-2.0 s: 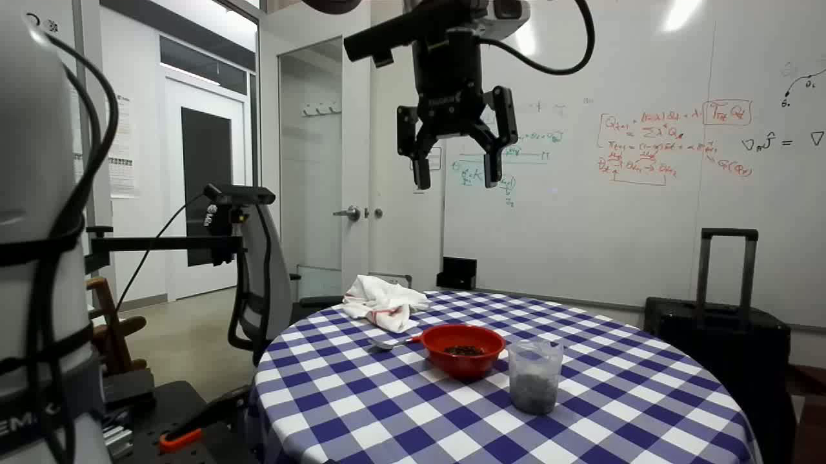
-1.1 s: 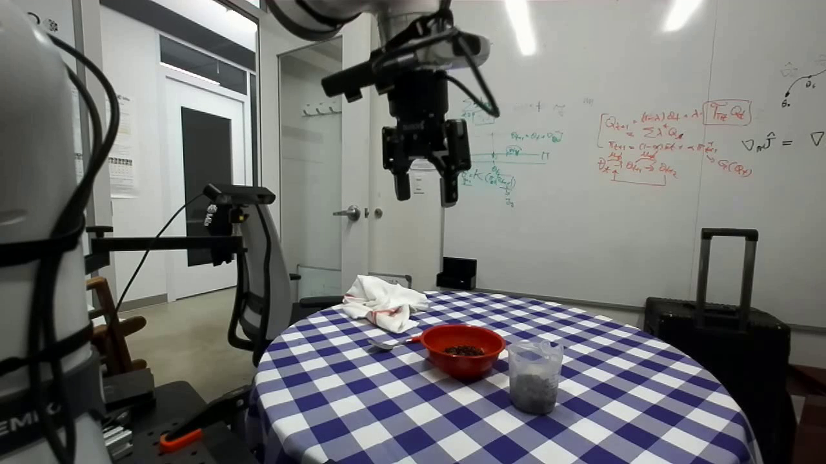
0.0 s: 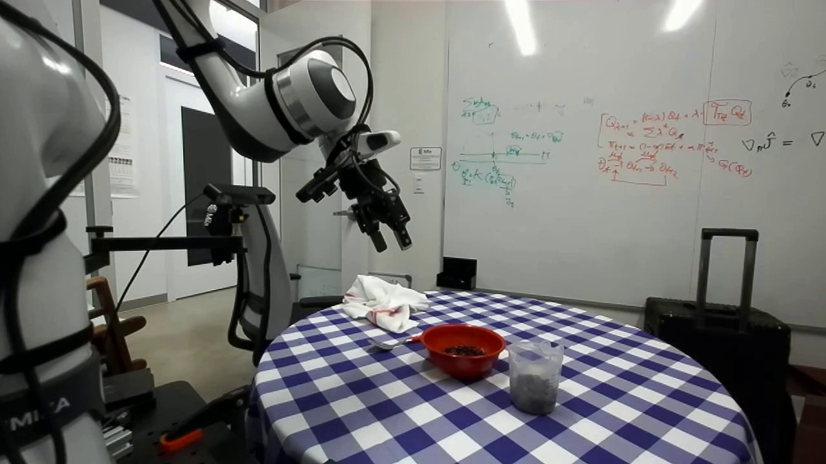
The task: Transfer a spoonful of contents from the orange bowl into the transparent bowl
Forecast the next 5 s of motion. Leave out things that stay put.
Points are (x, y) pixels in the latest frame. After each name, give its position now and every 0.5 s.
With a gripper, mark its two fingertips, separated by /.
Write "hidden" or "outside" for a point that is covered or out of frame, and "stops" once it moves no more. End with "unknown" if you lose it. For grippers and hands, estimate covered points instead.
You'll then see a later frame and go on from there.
red-handled metal spoon: (412, 339) (412, 339) (412, 339) (412, 339) (412, 339) (412, 339) (412, 339) (412, 339) (407, 338) (412, 323) (443, 301)
gripper: (407, 248)/(384, 250) (392, 239)/(371, 248) (399, 253)/(383, 258) (414, 266)/(399, 267) (437, 292)/(419, 289) (445, 319)/(426, 313) (445, 336)/(426, 329) (434, 346)/(421, 339) (427, 339)/(423, 337) (423, 326)/(420, 324) (468, 283)/(464, 280)

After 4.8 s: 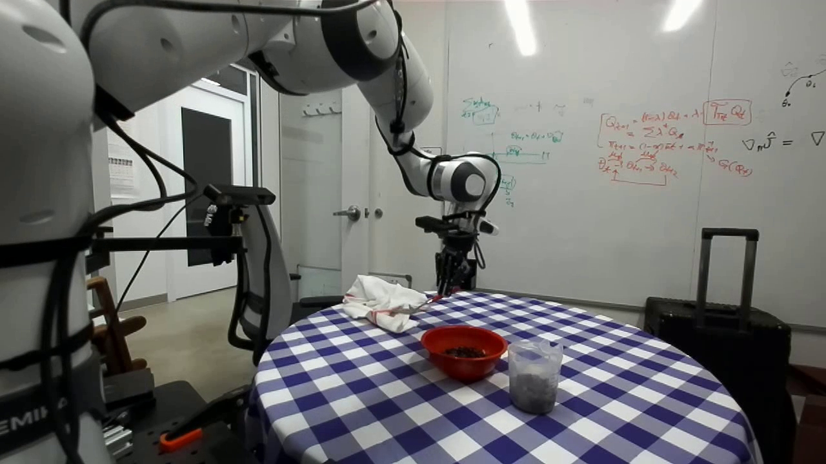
red-handled metal spoon: (425, 304) (470, 297) (515, 289) (557, 283) (544, 301) (531, 317) (524, 324) (516, 331) (510, 337) (507, 344) (497, 352)
gripper: (446, 298)/(442, 296) (506, 278)/(501, 276) (556, 279)/(549, 278) (573, 261)/(566, 260) (577, 267)/(570, 266) (548, 296)/(544, 295) (520, 304)/(517, 303) (520, 308)/(517, 306) (530, 312)/(526, 310) (527, 325)/(524, 323) (513, 345)/(511, 344)

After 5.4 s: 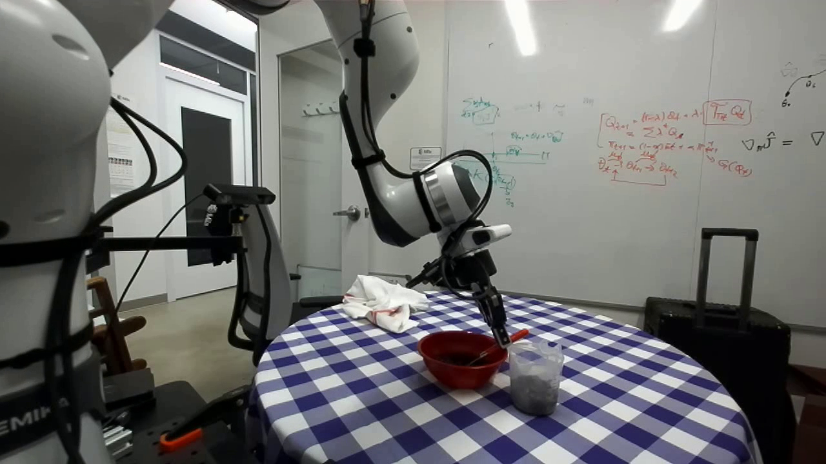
red-handled metal spoon: (488, 352) (478, 348) (488, 340) (487, 344) (485, 348) (483, 331) (480, 313) (492, 300) (532, 295) (568, 296) (591, 309)
orange bowl: (462, 358) (457, 357) (457, 357) (450, 353) (443, 348) (441, 350) stops
gripper: (506, 345)/(504, 344) (498, 341)/(495, 339) (511, 330)/(509, 328) (526, 336)/(523, 333) (515, 344)/(511, 341) (506, 334)/(503, 332) (490, 316)/(488, 313) (518, 295)/(515, 292) (559, 289)/(556, 286) (596, 295)/(593, 291) (628, 306)/(625, 303)

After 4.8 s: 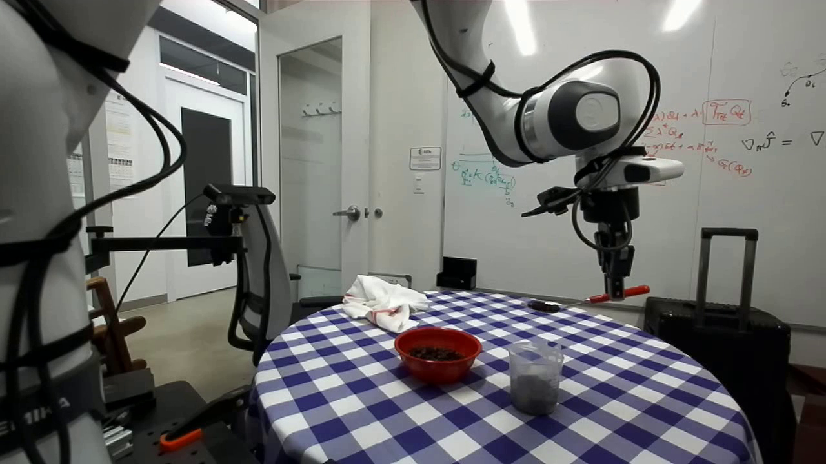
red-handled metal spoon: (587, 300) (598, 323) (611, 338) (612, 338) (605, 331) (597, 323) (593, 316) (589, 309) (587, 291) (596, 284) (563, 303)
gripper: (617, 300)/(614, 297) (634, 323)/(630, 318) (650, 340)/(646, 335) (647, 341)/(643, 336) (636, 319)/(632, 313) (630, 312)/(626, 307) (631, 300)/(627, 295) (621, 292)/(617, 287) (613, 270)/(608, 265) (621, 252)/(616, 247) (588, 294)/(584, 290)

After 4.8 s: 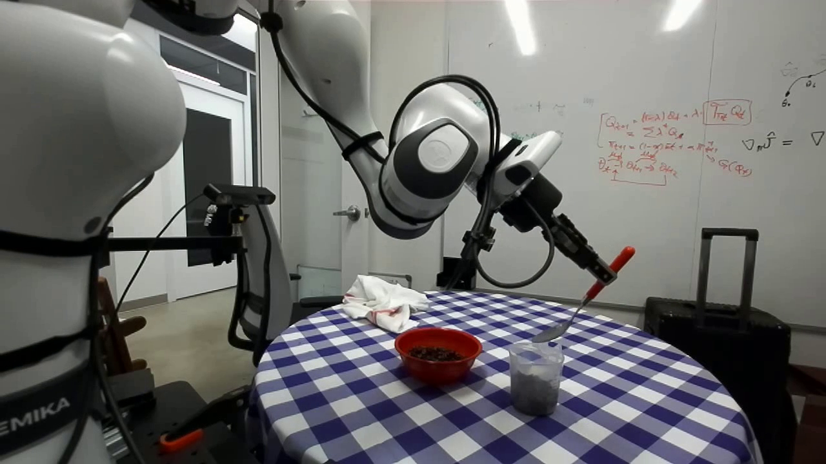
red-handled metal spoon: (585, 300) (531, 303) (484, 271) (462, 275) (440, 279) (436, 295) (444, 320) (449, 339) stops
gripper: (607, 279)/(604, 274) (558, 287)/(555, 284) (511, 260)/(509, 258) (463, 270)/(463, 268) (453, 275)/(453, 273) (458, 293)/(458, 291) (467, 319)/(466, 317) (473, 340)/(471, 336) (479, 326)/(468, 318) (488, 288)/(464, 282) (485, 270)/(459, 255)

